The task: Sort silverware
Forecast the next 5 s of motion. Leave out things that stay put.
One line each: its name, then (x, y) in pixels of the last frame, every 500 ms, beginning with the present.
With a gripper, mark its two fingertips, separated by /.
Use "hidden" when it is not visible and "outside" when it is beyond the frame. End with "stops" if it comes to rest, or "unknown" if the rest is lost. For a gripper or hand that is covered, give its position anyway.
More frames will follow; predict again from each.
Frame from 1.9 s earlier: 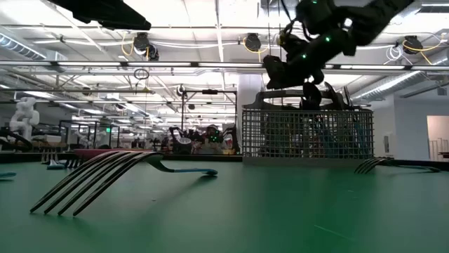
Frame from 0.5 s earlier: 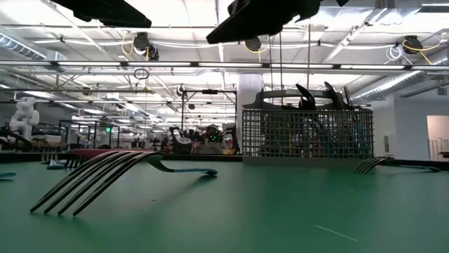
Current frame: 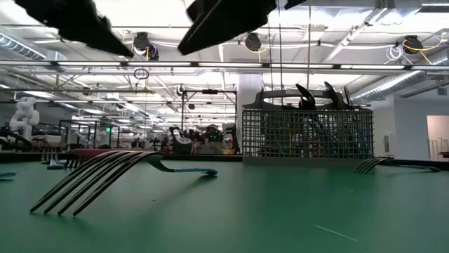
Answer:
blue-handled fork: (124, 174) (124, 174) (124, 174) (124, 175) (126, 169) (161, 87) (195, 72) (229, 68) (264, 64) (269, 78) (270, 95)
robot's left gripper: (136, 53)/(132, 51) (113, 90)/(112, 88) (113, 91)/(112, 88) (113, 91)/(113, 89) (113, 91)/(112, 89) (113, 91)/(112, 89) (113, 91)/(112, 89) (114, 90)/(114, 87) (122, 86)/(120, 83) stops
robot's right gripper: (192, 43)/(184, 48) (199, 99)/(180, 101) (177, 127)/(156, 125) (181, 177)/(159, 172) (167, 181)/(165, 181) (151, 110)/(151, 110) (213, 12)/(213, 12) (249, 10)/(249, 10) (260, 47)/(260, 47) (258, 72)/(258, 72) (262, 85)/(262, 85)

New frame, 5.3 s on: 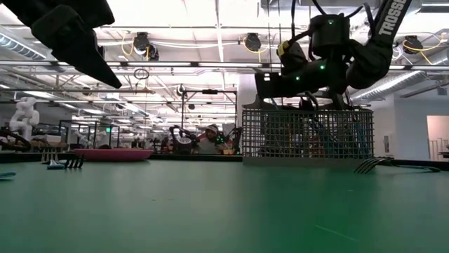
blue-handled fork: (270, 103) (272, 109) (278, 131) stops
blue-handled fork: (73, 162) (73, 162) (73, 162) (73, 162) (73, 162) (73, 162) (73, 162) (72, 162) (72, 163) (124, 140) (190, 71)
blue-handled fork: (53, 160) (53, 160) (53, 160) (53, 160) (53, 160) (53, 160) (53, 160) (50, 161) (40, 162) (29, 164) (29, 164)
robot's left gripper: (121, 86)/(119, 84) (121, 87)/(119, 84) (121, 87)/(118, 84) (122, 85)/(120, 82) (97, 100)/(90, 96) (81, 141)/(64, 143) (83, 152)/(67, 155) (76, 158)/(59, 160) (62, 169)/(55, 170) (118, 146)/(117, 146) (191, 65)/(191, 65)
robot's right gripper: (263, 89)/(263, 89) (261, 89)/(266, 89) (269, 77)/(277, 75) (265, 35)/(272, 36) (256, 27)/(259, 32) (256, 20)/(256, 26) (258, 28)/(258, 33) stops

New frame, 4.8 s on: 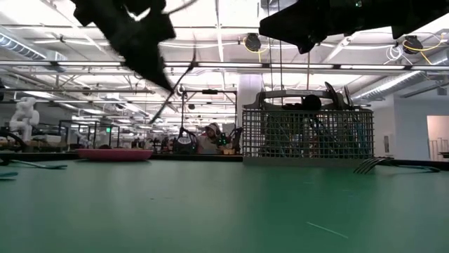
blue-handled fork: (174, 88) (213, 45) (243, 21) (258, 25) (270, 29) (268, 34) (268, 43) (276, 83) (280, 109) (282, 127) (283, 132)
robot's left gripper: (168, 98)/(168, 97) (216, 33)/(216, 33) (243, 14)/(243, 14) (266, 8)/(266, 8) (267, 18)/(267, 17) (261, 35)/(262, 27) (218, 19)/(216, 8) (179, 14)/(177, 4) (180, 16)/(177, 5) (180, 15)/(177, 5) (184, 41)/(182, 34)
robot's right gripper: (259, 24)/(259, 30) (259, 26)/(259, 34) (260, 13)/(258, 30) (258, 18)/(257, 34) (257, 29)/(257, 35) (257, 39)/(257, 40) (258, 49)/(258, 49) (269, 86)/(269, 86) (272, 102)/(273, 102) (270, 103)/(275, 103) (273, 68)/(280, 71)

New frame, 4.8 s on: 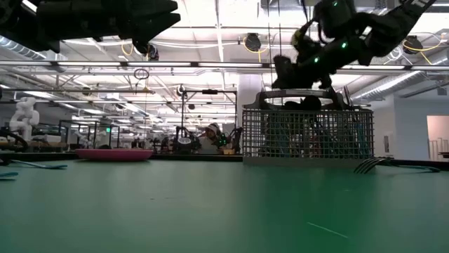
blue-handled fork: (6, 175) (6, 175) (6, 175) (6, 175) (6, 175) (6, 175) (6, 175) (6, 173) (10, 163) (28, 142) (107, 75)
robot's left gripper: (180, 16)/(177, 5) (157, 77)/(153, 74) (62, 124)/(53, 124) (53, 146)/(40, 148) (42, 145)/(28, 147) (21, 155)/(5, 157) outside outside outside outside (110, 43)/(110, 42)
robot's right gripper: (271, 89)/(277, 90) (266, 34)/(269, 40) (259, 27)/(258, 36) (262, 21)/(261, 30) (264, 18)/(262, 27) (266, 15)/(263, 26) (267, 21)/(264, 31) (269, 18)/(265, 29) (269, 17)/(266, 27) (269, 16)/(266, 27) (269, 5)/(265, 17)

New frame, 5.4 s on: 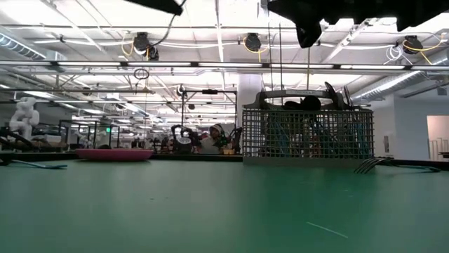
blue-handled fork: (170, 21) (199, 15) hidden hidden (228, 2) (246, 5) (260, 20) (269, 52) (278, 84) (283, 108) (284, 125)
robot's left gripper: (179, 13)/(179, 13) (196, 10)/(196, 10) outside outside outside (258, 5)/(258, 5) (260, 4)/(257, 12) (211, 25)/(208, 41) (182, 46)/(179, 46) (180, 41)/(174, 38) (176, 35)/(169, 31)
robot's right gripper: outside/(268, 4) outside (258, 7)/(256, 27) outside/(255, 2) outside/(254, 3) outside/(253, 5) (254, 2)/(253, 2) (262, 32)/(262, 32) (268, 78)/(268, 78) (272, 96)/(272, 96) (273, 88)/(277, 88)

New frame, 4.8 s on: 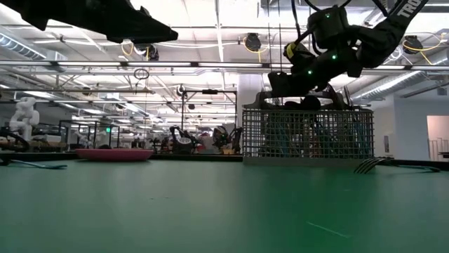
blue-handled fork: (283, 119) (286, 134) stops
blue-handled fork: (396, 166) (396, 166) (396, 166) (396, 166) (396, 166) (396, 166) (396, 166) (396, 162) (396, 157) (330, 104) (281, 67)
robot's left gripper: (177, 36)/(170, 32) (175, 33)/(167, 29) (175, 35)/(167, 31) (176, 36)/(169, 33) (179, 42)/(174, 39) (180, 43)/(174, 40) (180, 43)/(174, 41) (179, 45)/(173, 42) (178, 49)/(172, 46) stops
robot's right gripper: (271, 94)/(274, 94) (277, 68)/(281, 68) (293, 54)/(295, 55) (365, 102)/(358, 104) (378, 143)/(369, 145) (376, 144)/(366, 145) (413, 163)/(398, 163) (411, 175)/(397, 174) (405, 172)/(404, 171) (331, 121)/(331, 121) (267, 52)/(267, 52)

